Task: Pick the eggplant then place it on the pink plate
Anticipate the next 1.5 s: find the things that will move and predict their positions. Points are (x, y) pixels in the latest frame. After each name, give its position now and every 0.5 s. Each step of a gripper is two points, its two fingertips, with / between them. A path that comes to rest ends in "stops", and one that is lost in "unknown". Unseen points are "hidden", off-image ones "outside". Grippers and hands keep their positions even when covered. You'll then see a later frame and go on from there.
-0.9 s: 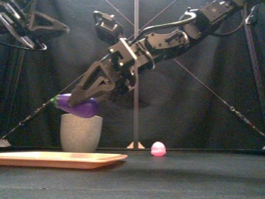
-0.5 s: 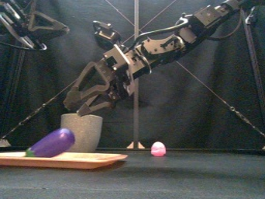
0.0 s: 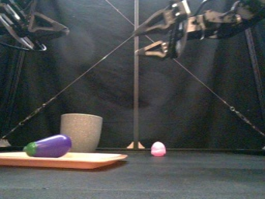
purple toy eggplant: (49, 147) (70, 147) (80, 147) (91, 147)
right gripper: (134, 33)/(136, 53) (202, 1)/(190, 24) (211, 3)/(197, 26) (220, 5)/(204, 28)

